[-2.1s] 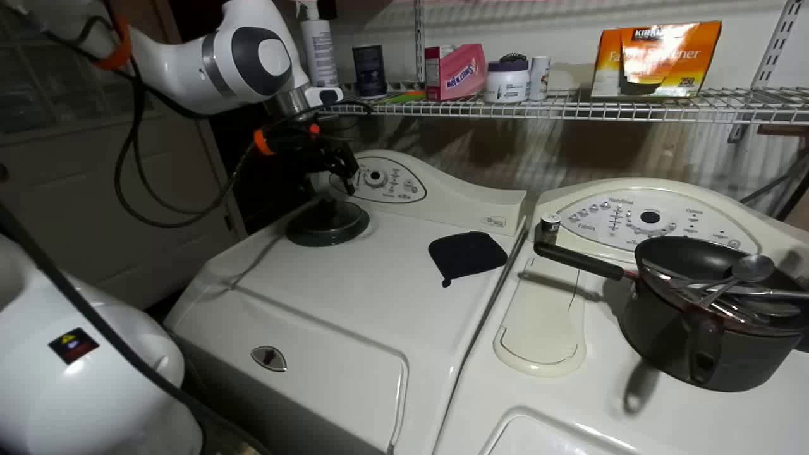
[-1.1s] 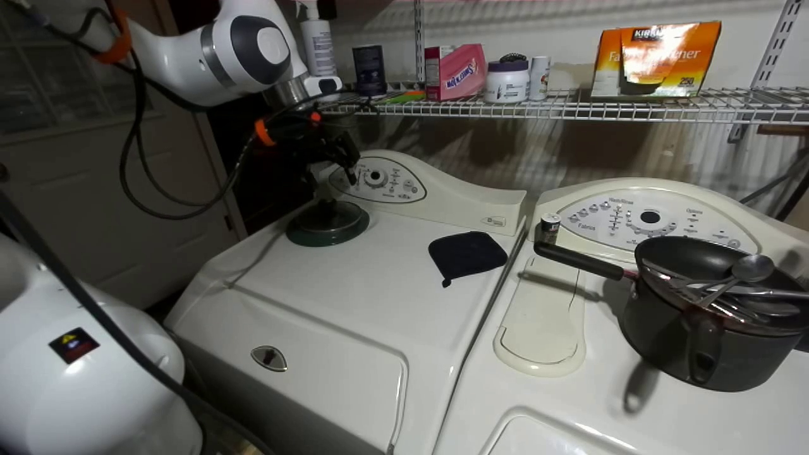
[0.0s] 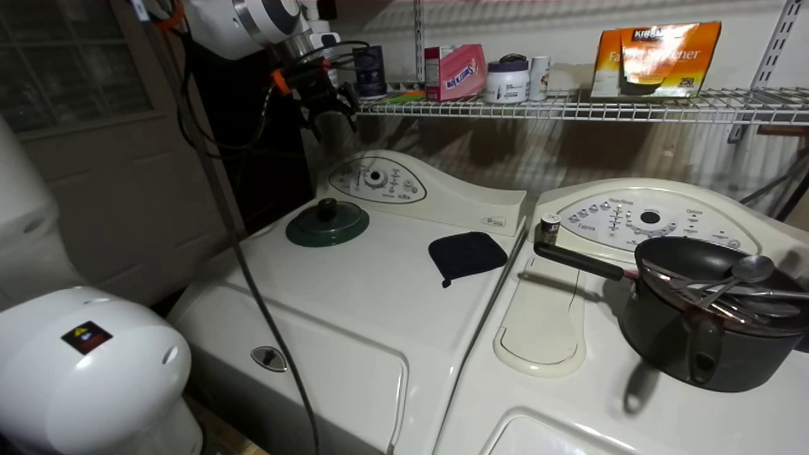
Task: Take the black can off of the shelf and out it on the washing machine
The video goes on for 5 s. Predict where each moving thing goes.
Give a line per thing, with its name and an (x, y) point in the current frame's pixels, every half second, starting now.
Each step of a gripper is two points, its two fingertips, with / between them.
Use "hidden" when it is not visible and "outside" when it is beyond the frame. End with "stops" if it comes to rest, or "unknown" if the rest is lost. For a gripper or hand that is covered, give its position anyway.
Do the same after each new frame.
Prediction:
gripper: (356, 130)/(324, 139) (360, 110)/(328, 123) (371, 50)/(342, 73) (382, 21)/(356, 47) (371, 31)/(346, 55) (371, 27)/(345, 51) (355, 25)/(328, 44) (377, 33)/(348, 47) (385, 35)/(354, 45) (386, 45)/(356, 50) (385, 51)/(355, 53)

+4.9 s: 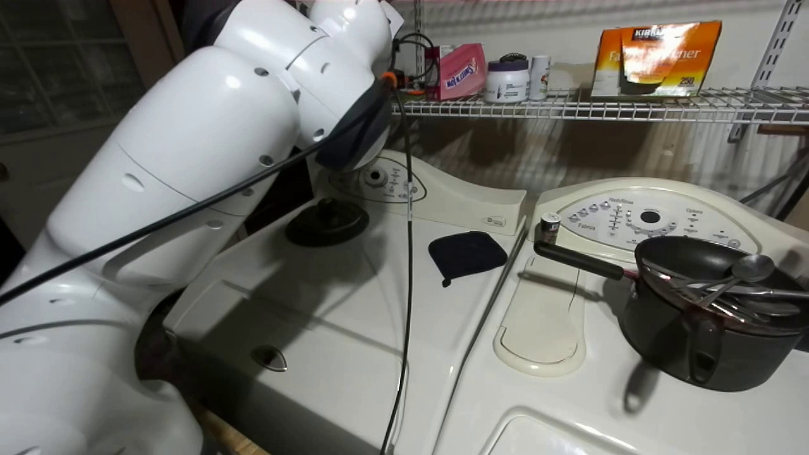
black cylindrical can: hidden hidden hidden hidden hidden hidden hidden (312, 76) (301, 112) (301, 131) (319, 149)
gripper: (387, 50)/(357, 53) (380, 53)/(350, 54) (382, 57)/(355, 59) (384, 55)/(356, 57) (368, 36)/(340, 38) (378, 51)/(349, 49) (371, 55)/(342, 51) (334, 63)/(304, 59) (326, 101)/(297, 93) (325, 125)/(297, 116) (333, 140)/(305, 130)

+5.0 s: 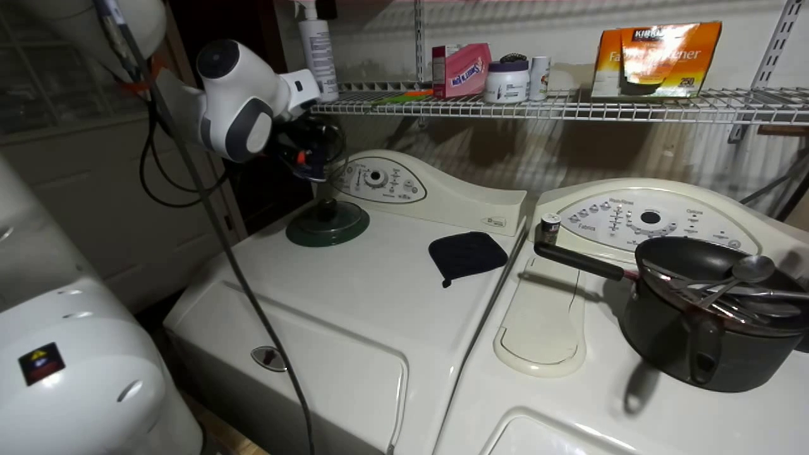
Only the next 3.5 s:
black cylindrical can: (319, 149) (339, 188) (353, 207) (361, 223) (361, 227) (358, 228) (368, 234) (368, 234)
gripper: (333, 140)/(305, 130) (357, 179)/(332, 166) (368, 193)/(346, 181) (376, 211)/(355, 200) (371, 210)/(349, 199) (360, 216)/(342, 201) (337, 227)/(327, 210) (293, 206)/(281, 190)

